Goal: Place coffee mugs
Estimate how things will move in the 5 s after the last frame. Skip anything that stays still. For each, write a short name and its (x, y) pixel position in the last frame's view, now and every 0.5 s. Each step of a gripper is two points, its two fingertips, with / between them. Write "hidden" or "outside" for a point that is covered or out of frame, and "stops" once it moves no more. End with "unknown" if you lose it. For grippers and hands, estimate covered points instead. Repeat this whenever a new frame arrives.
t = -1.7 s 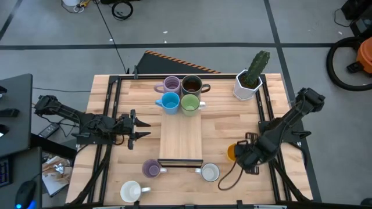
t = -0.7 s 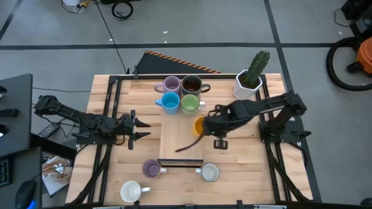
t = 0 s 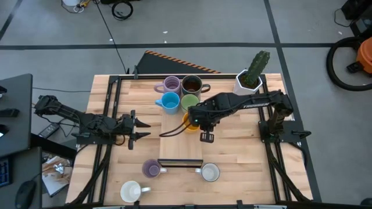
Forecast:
robot's left gripper: (151, 127)/(151, 133) (151, 127)/(151, 133) (151, 127)/(151, 133) (151, 127)/(151, 133) (151, 127)/(151, 133) (151, 127)/(151, 133) (151, 132)/(150, 138) (149, 139)/(147, 145) (144, 142)/(144, 148) (136, 155)/(138, 161) (134, 170)/(138, 175)
robot's right gripper: (203, 128)/(203, 126) (203, 126)/(203, 124) (203, 127)/(203, 125) (203, 129)/(203, 126) (203, 130)/(203, 125) (203, 128)/(205, 119) (205, 123)/(207, 113) (210, 125)/(211, 113) (211, 122)/(212, 111) (208, 118)/(210, 108) (207, 115)/(209, 104)

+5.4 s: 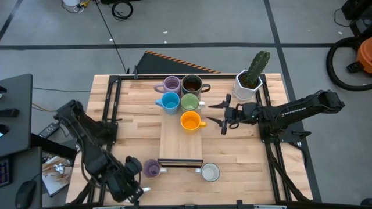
plain white mug: (132, 191) (132, 191) (132, 191) (132, 191) (132, 191) (132, 191) (133, 190) (129, 180) (123, 161) (124, 151) (129, 144)
robot's left gripper: (133, 185)/(137, 190) (135, 197)/(141, 201) outside (120, 191)/(127, 194) (119, 186)/(126, 189) (122, 187)/(128, 190) (124, 187)/(127, 188) (120, 173)/(121, 174) (116, 151)/(117, 152) (119, 141)/(119, 143) (130, 136)/(130, 137)
robot's right gripper: (206, 117)/(208, 107) (207, 123)/(207, 113) (207, 123)/(207, 113) (207, 124)/(207, 114) (207, 125)/(206, 115) (207, 127)/(206, 117) (207, 128)/(206, 117) stops

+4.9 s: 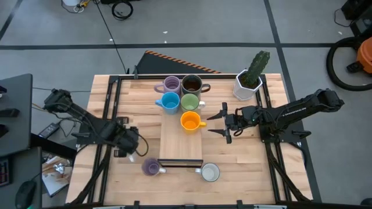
plain white mug: (127, 145) (134, 139) stops
robot's left gripper: (127, 137)/(127, 139) (138, 130)/(137, 131) (139, 131)/(139, 132) (140, 127)/(139, 131) (136, 121)/(135, 129) (129, 136)/(135, 141) (128, 152)/(136, 154) (131, 156)/(139, 158) (130, 153)/(138, 154) (130, 150)/(138, 151) (128, 149)/(133, 150)

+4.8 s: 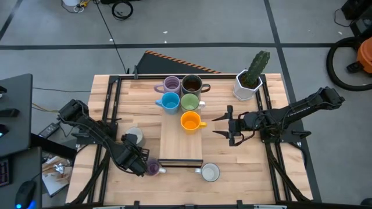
plain white mug: (135, 138) (136, 140) (136, 143) (137, 139) (137, 132) (139, 127) (148, 124) (156, 121) (164, 118) (168, 118) (170, 118)
robot's left gripper: (129, 149)/(136, 150) (129, 149)/(131, 150) (126, 147)/(127, 149) (126, 139)/(126, 141) (126, 129)/(126, 131) (128, 127)/(128, 129) (135, 123)/(135, 125) (143, 116)/(143, 119) (154, 118)/(154, 120) (158, 117)/(158, 119) (160, 115)/(160, 119)

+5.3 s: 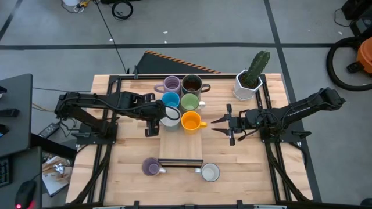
robot's left gripper: (160, 114)/(160, 120) (160, 111)/(161, 120) (156, 107)/(157, 117) (158, 120)/(158, 130) (158, 141)/(158, 152) (148, 152)/(150, 161) (143, 163)/(147, 170) (147, 168)/(150, 174) (140, 161)/(145, 166) stops

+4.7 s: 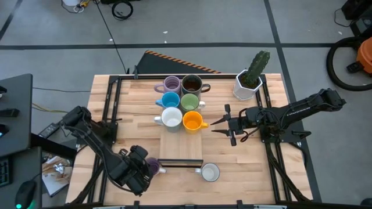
robot's left gripper: (139, 159)/(147, 165) (141, 161)/(147, 166) (143, 162)/(149, 166) (142, 161)/(148, 165) (141, 165)/(144, 167) (140, 164)/(140, 164) (139, 162)/(139, 162) (143, 162)/(143, 162) (146, 162)/(145, 164) (148, 159)/(145, 166) (139, 160)/(141, 169)

